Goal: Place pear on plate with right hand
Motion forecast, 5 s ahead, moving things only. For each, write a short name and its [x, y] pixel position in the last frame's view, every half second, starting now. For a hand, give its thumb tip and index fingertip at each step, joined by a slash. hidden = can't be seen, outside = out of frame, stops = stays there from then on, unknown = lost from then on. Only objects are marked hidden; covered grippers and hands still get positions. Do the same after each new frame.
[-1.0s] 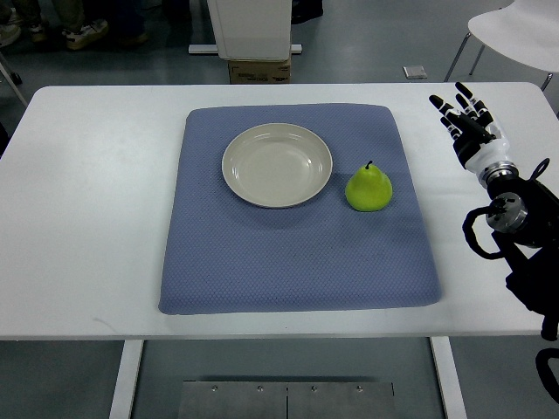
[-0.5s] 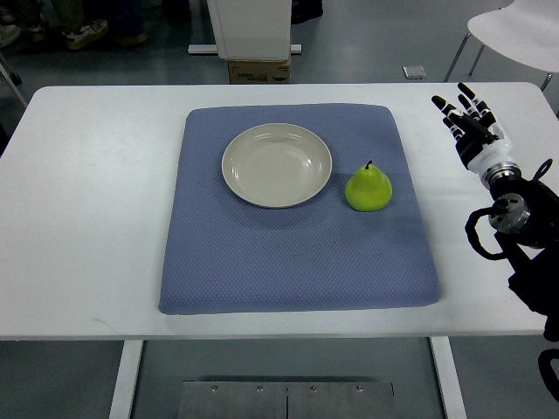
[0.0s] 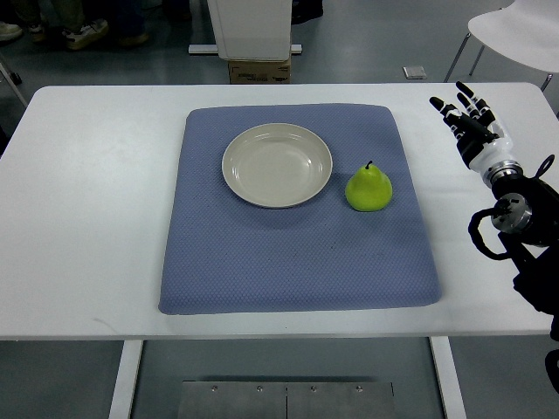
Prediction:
green pear: [369, 189] [369, 189] [369, 189] [369, 189] [369, 189] [369, 189] [369, 189] [369, 189] [369, 189] [369, 189] [369, 159]
black and white robot hand: [431, 99]/[458, 83] [431, 97]/[458, 81] [421, 96]/[446, 78] [394, 102]/[416, 74] [363, 117]/[379, 74] [350, 137]/[362, 86] [348, 160]/[356, 107] [346, 181]/[352, 127] [348, 197]/[353, 145] [352, 206]/[358, 156] [354, 177]/[359, 130]

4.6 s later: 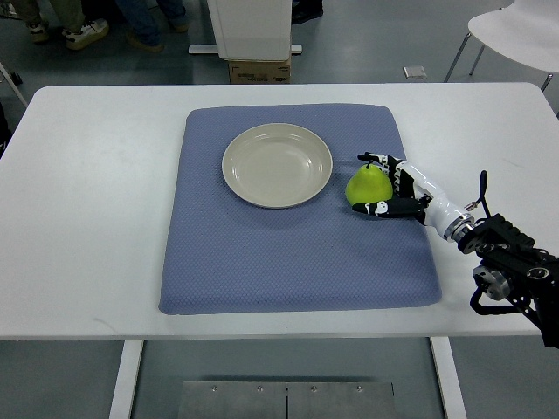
green pear: [369, 189] [369, 154] [363, 127] [335, 133] [306, 139] [286, 147] [294, 161] [302, 173] stops
black and white robot hand: [353, 207]/[359, 157] [354, 171]/[359, 125] [349, 143]/[355, 101] [320, 149]/[329, 107] [292, 155]/[303, 113] [270, 162]/[284, 119] [277, 171]/[288, 125] [286, 176]/[295, 127] [308, 162]/[319, 112] [331, 147]/[342, 97] [367, 119]/[387, 81]

